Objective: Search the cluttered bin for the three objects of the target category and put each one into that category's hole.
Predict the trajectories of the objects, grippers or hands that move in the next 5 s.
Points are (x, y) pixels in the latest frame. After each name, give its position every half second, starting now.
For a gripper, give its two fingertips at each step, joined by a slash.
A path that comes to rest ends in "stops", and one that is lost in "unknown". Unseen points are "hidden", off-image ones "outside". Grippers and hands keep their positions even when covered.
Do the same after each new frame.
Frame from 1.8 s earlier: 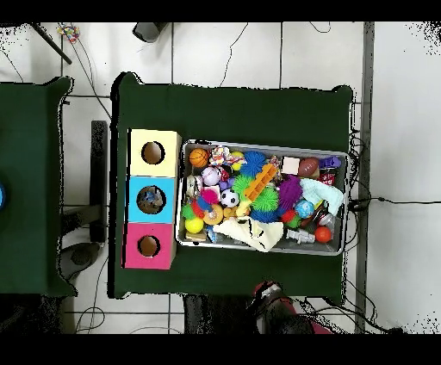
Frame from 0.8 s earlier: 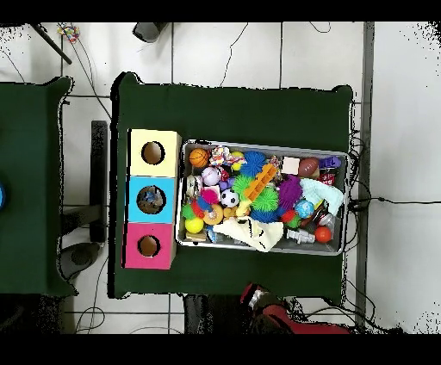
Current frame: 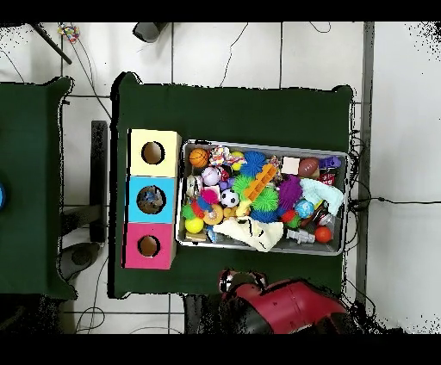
robot gripper: (218, 286)/(220, 268) (205, 292)/(209, 274) (194, 307)/(204, 291) (203, 309)/(216, 296) (207, 302)/(221, 290) (210, 295)/(225, 284) (212, 289)/(227, 278) (216, 289)/(232, 279) (216, 290)/(231, 280) (213, 290)/(229, 281) (212, 286)/(229, 278)

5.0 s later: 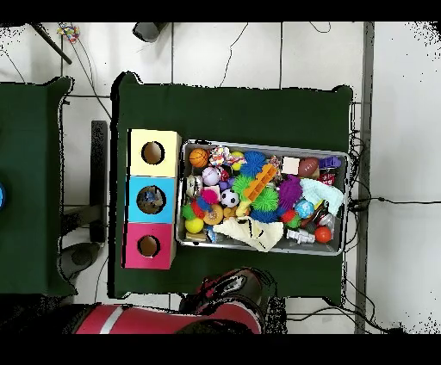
multicolored spiky caterpillar toy: (200, 205) (200, 205) (200, 205) (200, 205) (200, 205) (200, 205) (200, 204) (200, 203) (201, 204) (209, 210) (220, 218)
robot gripper: (212, 286)/(229, 278) (210, 266)/(227, 263) (200, 257)/(218, 254) (192, 247)/(210, 244) (189, 237)/(207, 236) (189, 227)/(207, 226) (187, 215)/(205, 215) (189, 207)/(207, 207) (195, 209)/(213, 209) (205, 217)/(223, 217) (216, 228)/(234, 229)

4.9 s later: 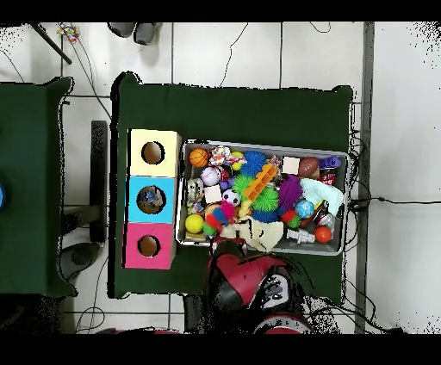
yellow ball: (194, 225) (194, 225) (194, 225) (194, 225) (194, 225) (194, 225) (194, 225) (191, 221) (190, 217) stops
blue and grey toy: (211, 233) (211, 233) (211, 233) (211, 233) (211, 233) (211, 233) (211, 233) (207, 232) (203, 229) stops
robot gripper: (216, 227)/(234, 228) (216, 238)/(234, 238) (216, 240)/(235, 240) (225, 242)/(243, 243) (235, 239)/(254, 242) (238, 237)/(257, 241) (233, 235)/(252, 240) (222, 233)/(240, 238) (209, 231)/(228, 236) (209, 232)/(228, 237) (203, 236)/(222, 241)

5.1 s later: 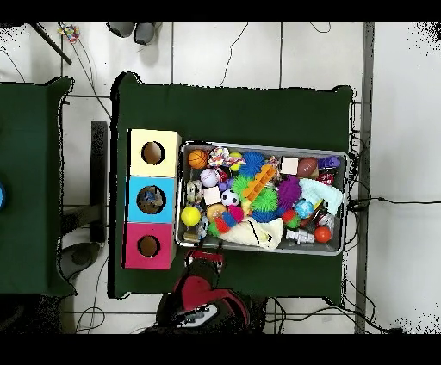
robot gripper: (203, 237)/(221, 241) (203, 256)/(222, 260) (204, 269)/(223, 273) (203, 272)/(221, 276) (201, 271)/(220, 276) (199, 259)/(218, 263) (195, 246)/(213, 250) (185, 243)/(204, 247) (181, 242)/(199, 246) stops

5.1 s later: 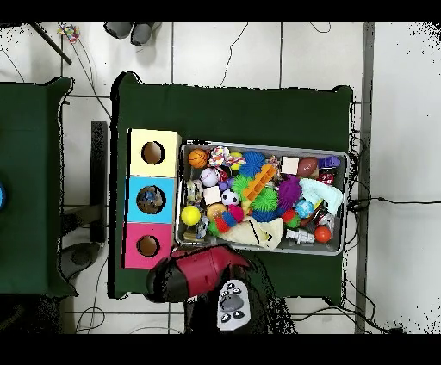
robot gripper: (182, 242)/(201, 244) (185, 233)/(204, 235) (198, 221)/(217, 222) (207, 204)/(226, 205) (194, 189)/(212, 191) (174, 187)/(193, 189) (178, 189)/(196, 190) (195, 191)/(213, 193) (193, 198)/(211, 200) (183, 204)/(202, 207) (190, 211)/(209, 214)

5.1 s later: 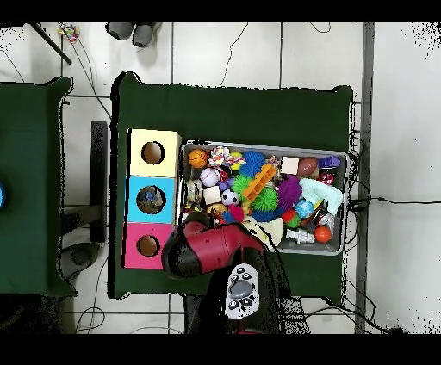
robot gripper: (192, 213)/(211, 216) (192, 219)/(210, 222) (193, 221)/(211, 224) (197, 223)/(213, 226) (200, 225)/(212, 228) (200, 227)/(210, 230) (199, 227)/(211, 230) (194, 228)/(212, 232) (191, 230)/(209, 234) (189, 233)/(208, 238) (185, 242)/(204, 246)

